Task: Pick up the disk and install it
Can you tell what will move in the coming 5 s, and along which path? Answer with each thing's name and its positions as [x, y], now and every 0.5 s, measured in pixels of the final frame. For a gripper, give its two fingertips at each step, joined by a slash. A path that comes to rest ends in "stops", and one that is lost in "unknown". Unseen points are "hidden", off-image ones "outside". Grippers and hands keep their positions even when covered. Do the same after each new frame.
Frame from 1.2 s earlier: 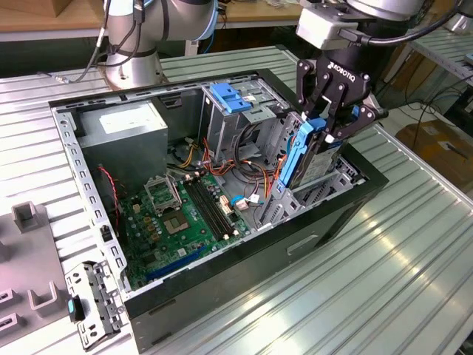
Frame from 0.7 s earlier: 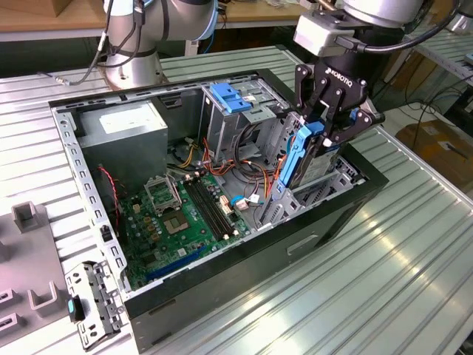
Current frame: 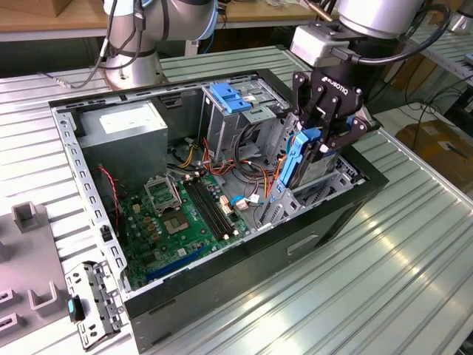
hard disk in blue caddy: [309, 166] [301, 183] [296, 194] stops
gripper: [303, 147]/[315, 159] [302, 150]/[313, 161] [299, 149]/[315, 165] [296, 152]/[313, 169] [299, 164]/[304, 170] [301, 168]/[301, 169] [301, 168]/[301, 169] [301, 169]/[301, 169] [301, 168]/[301, 169] [305, 167]/[305, 167] [316, 163]/[316, 163]

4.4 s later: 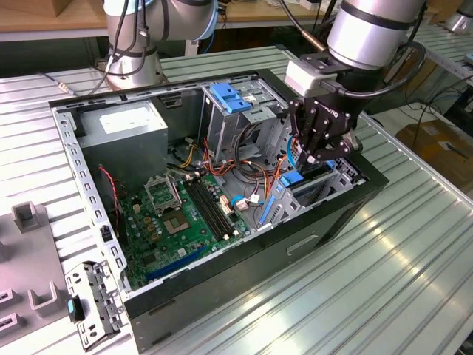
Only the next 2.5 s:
gripper: [304, 167]/[304, 168] [314, 163]/[314, 164] [320, 159]/[320, 160] [325, 152]/[326, 153] [332, 150]/[332, 150] [337, 147]/[337, 147]

